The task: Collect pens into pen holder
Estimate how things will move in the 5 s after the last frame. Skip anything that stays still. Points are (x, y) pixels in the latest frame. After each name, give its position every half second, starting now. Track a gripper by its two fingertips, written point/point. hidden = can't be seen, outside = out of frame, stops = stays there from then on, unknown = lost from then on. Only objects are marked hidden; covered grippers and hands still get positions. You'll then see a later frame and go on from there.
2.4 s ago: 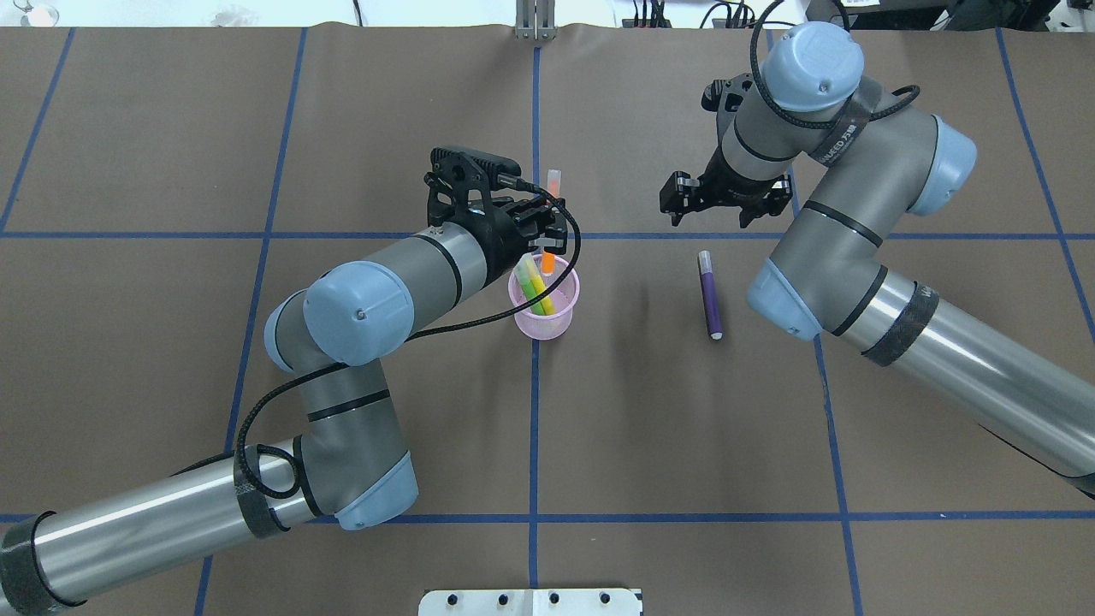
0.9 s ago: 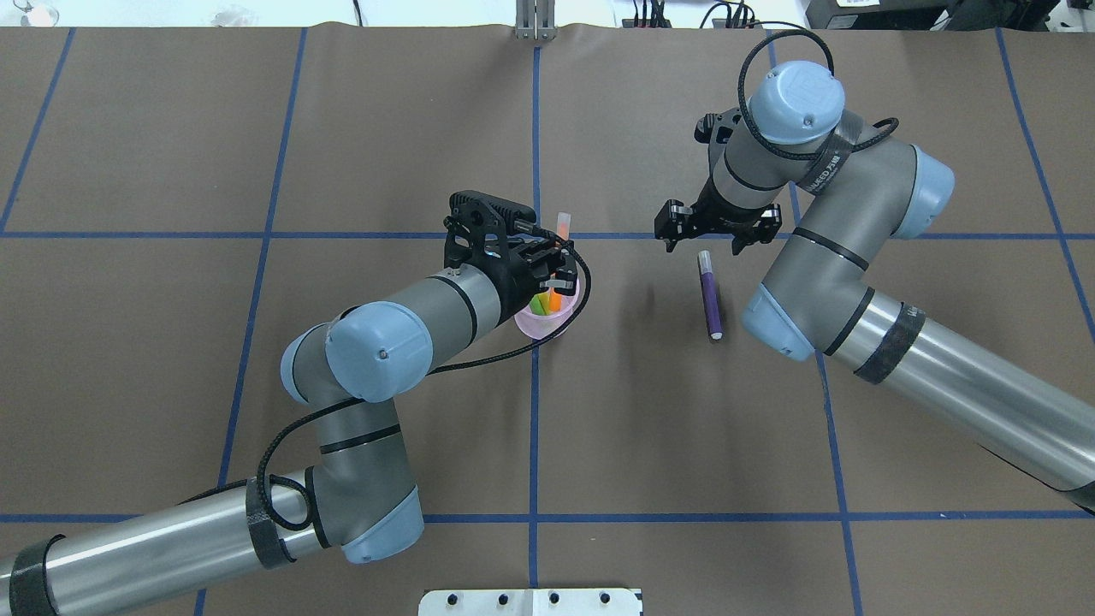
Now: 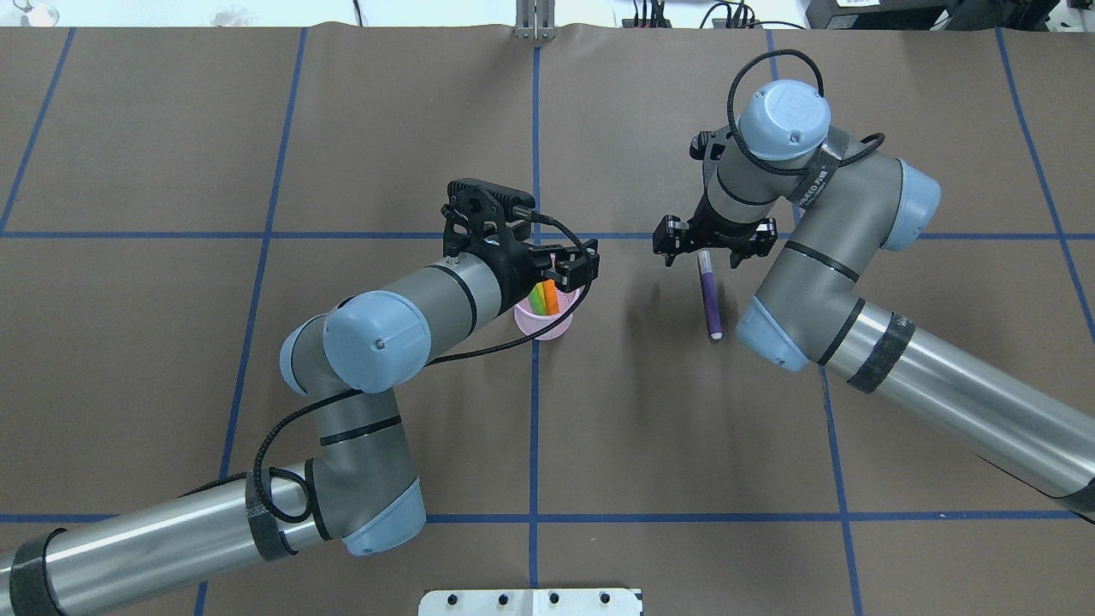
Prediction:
purple highlighter pen: (710, 294) (710, 294) (710, 294) (711, 295) (711, 296) (706, 282) (696, 258) (695, 181) (646, 169) (591, 195) (566, 218)
robot's left gripper: (533, 226)/(594, 244) (511, 189)/(572, 204) (489, 159)/(550, 172) (482, 151)/(543, 164) (480, 149)/(541, 162) (467, 134)/(527, 146) (401, 127)/(459, 136) (309, 148)/(368, 153) (251, 136)/(310, 137) (232, 137)/(291, 137) (225, 139)/(283, 140)
robot's right gripper: (668, 264)/(727, 265) (672, 268)/(727, 269) (687, 277)/(727, 278) (691, 282)/(724, 282) (696, 285)/(718, 285) (694, 282)/(705, 282) (686, 247)/(697, 247) (686, 163)/(698, 164) (641, 147)/(654, 148) (572, 183)/(586, 183) (557, 200)/(570, 200)

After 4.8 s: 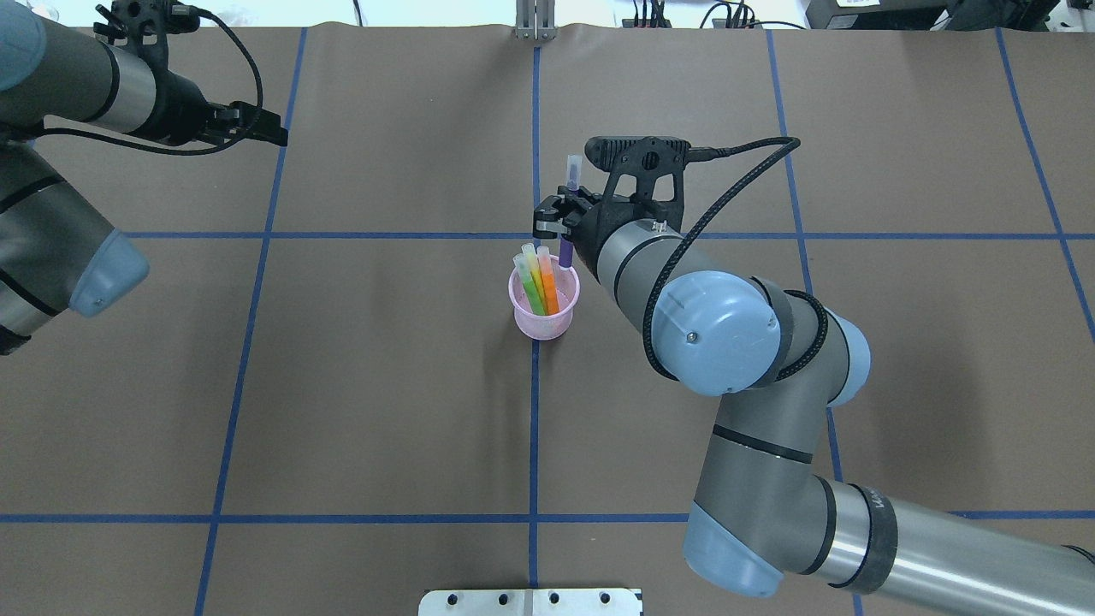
purple highlighter pen: (570, 212) (562, 223) (557, 250) (554, 265) (557, 279) stops
robot's left gripper: (227, 139)/(286, 139) (224, 139)/(282, 140) (222, 140)/(280, 141) (221, 143)/(279, 143) (218, 145)/(276, 146) (196, 126)/(255, 129) (92, 85)/(155, 98) outside/(44, 101) outside outside outside
robot's right gripper: (560, 195)/(574, 195) (554, 204)/(567, 203) (546, 230)/(559, 229) (544, 249)/(557, 248) (523, 255)/(572, 248) (505, 246)/(575, 234) (620, 187)/(689, 171) (834, 166)/(901, 136) (979, 198)/(1045, 175) (1049, 235)/outside outside

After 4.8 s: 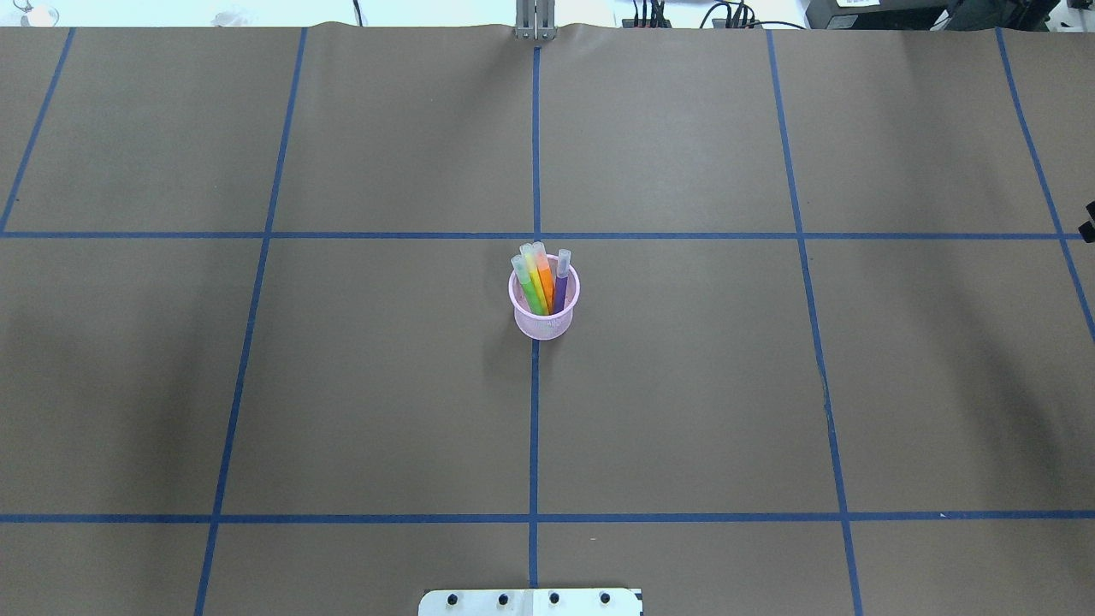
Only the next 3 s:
robot's right gripper: (1086, 239)/outside outside outside outside outside stops

